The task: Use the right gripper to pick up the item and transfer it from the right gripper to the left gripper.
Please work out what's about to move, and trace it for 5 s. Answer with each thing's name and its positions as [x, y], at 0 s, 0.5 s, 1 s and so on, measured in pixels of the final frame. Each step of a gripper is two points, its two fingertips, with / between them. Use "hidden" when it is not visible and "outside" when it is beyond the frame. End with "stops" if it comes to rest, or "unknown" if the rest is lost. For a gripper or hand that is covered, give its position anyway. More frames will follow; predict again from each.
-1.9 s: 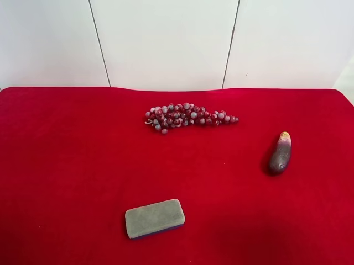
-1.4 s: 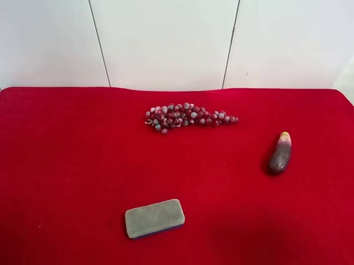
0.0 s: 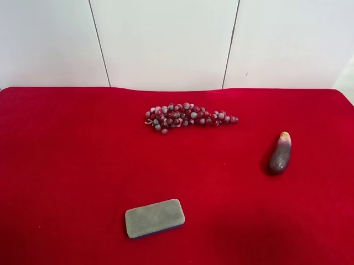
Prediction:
right gripper: outside outside outside outside outside [303, 135]/[352, 148] [283, 139]/[334, 152] [280, 147]/[330, 162] [280, 140]/[328, 154] [279, 135]/[324, 149] [278, 132]/[322, 142]

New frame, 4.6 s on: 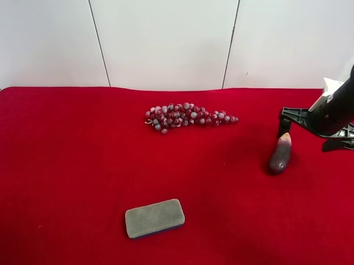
purple eggplant: [281, 155] [281, 155] [281, 155] [281, 155] [281, 155] [281, 155] [279, 152] [275, 144] [247, 121] [193, 112] [158, 102]
right gripper: [278, 136]/[323, 149] [278, 131]/[322, 141] [276, 128]/[319, 135] [271, 129]/[312, 137] [267, 135]/[307, 142] [269, 138]/[301, 145] [274, 135]/[294, 140] [274, 128]/[285, 130] [250, 104]/[261, 110] [197, 92]/[207, 100] [161, 77]/[174, 87]

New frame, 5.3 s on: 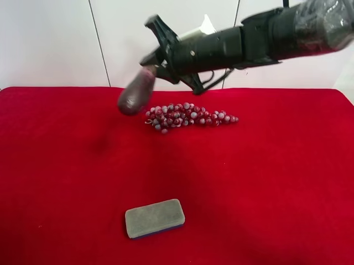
purple eggplant: [138, 90] [130, 79] [128, 79] [128, 80] [128, 80] [128, 80] stops
left gripper: outside outside outside outside outside outside [59, 148]/[21, 127] [86, 136]/[47, 117] [104, 128]/[65, 110] [114, 122]/[77, 105] [124, 116]/[88, 101]
right gripper: [141, 63]/[154, 73] [133, 50]/[147, 61] [131, 50]/[145, 61] [130, 50]/[145, 61] [130, 50]/[145, 61] [131, 50]/[146, 61] stops

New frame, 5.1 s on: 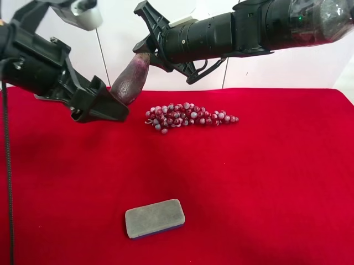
purple eggplant: [131, 79] [131, 79] [131, 79] [133, 75] [134, 74] [136, 71] [138, 70] [138, 70] [143, 66] [145, 63] [146, 62]
left gripper: [127, 114]/[91, 99] [144, 113]/[108, 96] [161, 111]/[125, 93] [166, 105]/[130, 88] [167, 101]/[132, 85] [165, 94]/[136, 81] [161, 91]/[141, 81] [161, 91]/[141, 81] [160, 87]/[140, 78] stops
right gripper: [134, 50]/[148, 61] [134, 50]/[148, 61] [133, 50]/[148, 61] [133, 48]/[148, 58] [133, 47]/[148, 58] [134, 45]/[150, 56] [136, 44]/[151, 55] [136, 44]/[151, 55] [121, 32]/[157, 68] [113, 26]/[160, 75] [113, 25]/[163, 71]

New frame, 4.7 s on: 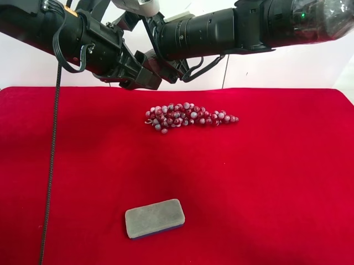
purple eggplant: [145, 63] [147, 62] [149, 59] [150, 56] [151, 56] [151, 56] [151, 60] [150, 62] [150, 63] [150, 64] [148, 67]
left gripper: [159, 85]/[139, 76] [160, 84]/[140, 76] [158, 83]/[139, 75] [157, 82]/[138, 74] [158, 82]/[138, 74] [158, 83]/[138, 74] [156, 86]/[137, 78] [155, 89]/[137, 80] [155, 90]/[137, 81] [155, 90]/[137, 81] [153, 92]/[135, 84]
right gripper: [113, 26]/[160, 75] [113, 24]/[165, 68] [121, 20]/[171, 50] [130, 26]/[178, 39] [155, 43]/[204, 39] [204, 72]/[248, 64] [289, 128]/[325, 123] outside outside outside outside

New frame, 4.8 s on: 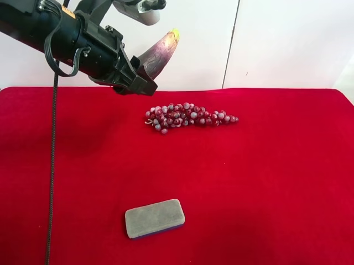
purple eggplant: [150, 65] [143, 73] [135, 82] [127, 92] [116, 112] [116, 124] [116, 125] [116, 126] [116, 127] [114, 129] [110, 130]
left gripper: [155, 91]/[137, 82] [148, 96]/[131, 89] [141, 102]/[125, 95] [134, 110]/[118, 104] [124, 126]/[108, 121] [124, 135]/[108, 129] [124, 137]/[108, 130] [124, 137]/[108, 131] [126, 141]/[103, 131] [129, 142]/[98, 129] [129, 139]/[98, 126]

